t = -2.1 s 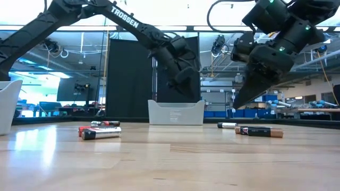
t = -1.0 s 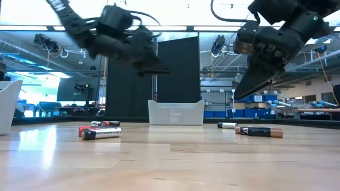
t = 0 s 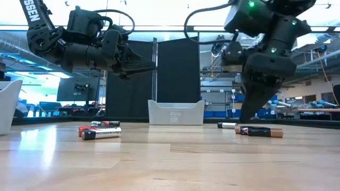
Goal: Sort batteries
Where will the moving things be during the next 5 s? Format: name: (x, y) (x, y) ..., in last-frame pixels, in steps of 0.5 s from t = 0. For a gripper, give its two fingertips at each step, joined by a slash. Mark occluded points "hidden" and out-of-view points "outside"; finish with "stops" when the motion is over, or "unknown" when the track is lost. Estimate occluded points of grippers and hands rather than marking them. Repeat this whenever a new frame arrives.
copper and black battery: (249, 131) (249, 131) (251, 130) (253, 130) (246, 123) (229, 109) (188, 80) (180, 101) hidden hidden hidden
robot's left gripper: (155, 67)/(155, 64) (155, 68)/(155, 65) (155, 68)/(155, 65) (155, 68)/(155, 66) (155, 68)/(155, 66) (156, 63)/(156, 60) (156, 58)/(156, 55) (156, 59)/(156, 56) (156, 61)/(156, 58) (156, 61)/(156, 57) (155, 63)/(155, 61)
robot's right gripper: (243, 122)/(243, 123) (246, 123)/(245, 124) (251, 125)/(250, 126) (256, 127)/(254, 127) (258, 133)/(256, 132) (230, 109)/(229, 109) (188, 82)/(189, 82) (181, 103)/(181, 103) (182, 116)/(184, 116) (182, 118)/(184, 118) (173, 97)/(173, 97)

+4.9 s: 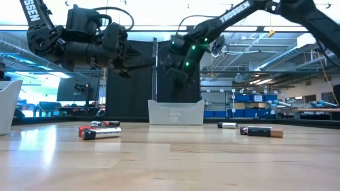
red and black battery: (110, 124) (110, 124) (110, 124) (110, 124) (110, 124) (118, 100) (107, 79) hidden hidden hidden hidden
robot's left gripper: (156, 62)/(156, 59) (144, 87)/(144, 87) (116, 105)/(117, 104) (112, 120)/(115, 121) (113, 126)/(114, 127) (138, 101)/(139, 101) (81, 65)/(78, 64) outside outside outside outside
robot's right gripper: (172, 99)/(173, 99) (183, 87)/(183, 87) (192, 72)/(192, 72) (195, 75)/(195, 75) (195, 75)/(195, 75) (195, 74)/(195, 75) (192, 68)/(192, 68) (189, 61)/(189, 62) (186, 51)/(186, 51) (187, 54)/(188, 56) (219, 107)/(220, 107)

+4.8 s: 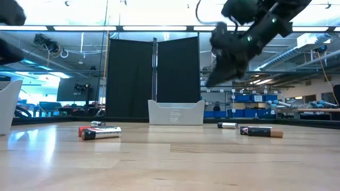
silver and black battery: (227, 126) (232, 125) (225, 125) (218, 124) (212, 124) (210, 123) (207, 123) (204, 124) (201, 124) (197, 124) (191, 124)
grey plastic bin: (2, 108) (11, 109) stops
robot's left gripper: outside (41, 38)/(40, 37) (46, 38)/(46, 38) (64, 37)/(64, 37) (65, 39)/(64, 38) (66, 36)/(65, 35) stops
robot's right gripper: (206, 86)/(208, 88) (225, 127)/(227, 126) (224, 110)/(226, 109) (221, 111)/(221, 110) (216, 119)/(215, 117) (209, 123)/(209, 120) (210, 122)/(210, 120) (217, 126)/(217, 125) (212, 124)/(212, 123) (204, 120)/(207, 120) (188, 108)/(197, 111)

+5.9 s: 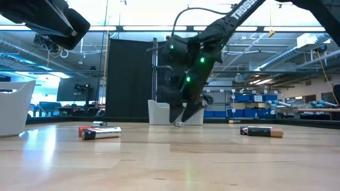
silver and black battery: (179, 124) (180, 124) (200, 100) hidden hidden hidden hidden hidden hidden hidden hidden
silver and black battery: (100, 124) (103, 124) (108, 124) (116, 123) (124, 123) (134, 123) (144, 123) (148, 123) stops
robot's left gripper: (68, 31)/(67, 31) (68, 29)/(67, 29) (85, 29)/(85, 29) (107, 33)/(107, 32) (117, 33)/(116, 33) (117, 34)/(117, 34) (118, 34)/(117, 34) (118, 34)/(117, 34) (127, 82)/(127, 82) (141, 106)/(146, 105) (142, 119)/(153, 119)
robot's right gripper: (172, 122)/(183, 121) (178, 128)/(182, 128) (206, 100)/(207, 100) (325, 39)/(322, 42) outside outside outside (280, 67)/(275, 74) (249, 80)/(246, 86) stops

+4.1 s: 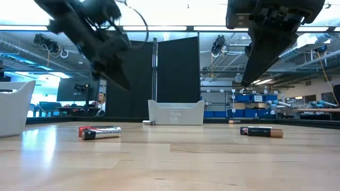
silver and black battery: (149, 123) (149, 123) (149, 123) (148, 123) (148, 123) (142, 123) (143, 97) (155, 52) (163, 27) (165, 16) (165, 11)
robot's left gripper: (129, 89)/(129, 89) (141, 108)/(148, 108) (143, 119)/(154, 120) (144, 123)/(156, 124) (145, 125)/(151, 126) (144, 127)/(146, 128) (143, 108)/(144, 107) (161, 48)/(161, 43) (171, 23)/(169, 17) (171, 14)/(169, 7) (172, 10)/(170, 3)
robot's right gripper: (248, 81)/(246, 86) (248, 81)/(246, 85) (246, 79)/(244, 84) (245, 78)/(242, 83) (244, 78)/(242, 83) (245, 78)/(243, 83) (218, 73)/(216, 82) (181, 24)/(183, 34) (179, 18)/(179, 25) (174, 3)/(173, 11) (172, 8)/(172, 11)

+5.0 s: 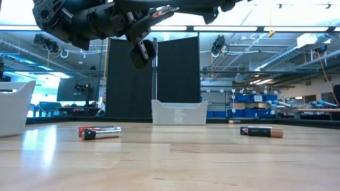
silver and black battery: (165, 11) (185, 8) hidden hidden hidden hidden hidden hidden hidden hidden hidden
copper and black battery: (265, 133) (265, 133) (265, 133) (265, 133) (265, 133) (265, 133) (265, 133) (265, 133) (264, 133) (262, 128) (246, 107)
robot's left gripper: (172, 10)/(170, 3) (176, 10)/outside (177, 5)/outside (176, 2)/outside outside outside (179, 11)/outside (174, 23)/(169, 10) (173, 22)/(168, 9) (173, 23)/(168, 10) (174, 20)/(168, 6)
robot's right gripper: (172, 8)/(172, 11) (191, 3)/(190, 7) outside/(337, 17) outside outside outside (299, 56)/(293, 67) (283, 122)/(280, 121) (278, 133)/(276, 130) (281, 139)/(279, 137) (260, 100)/(258, 101)

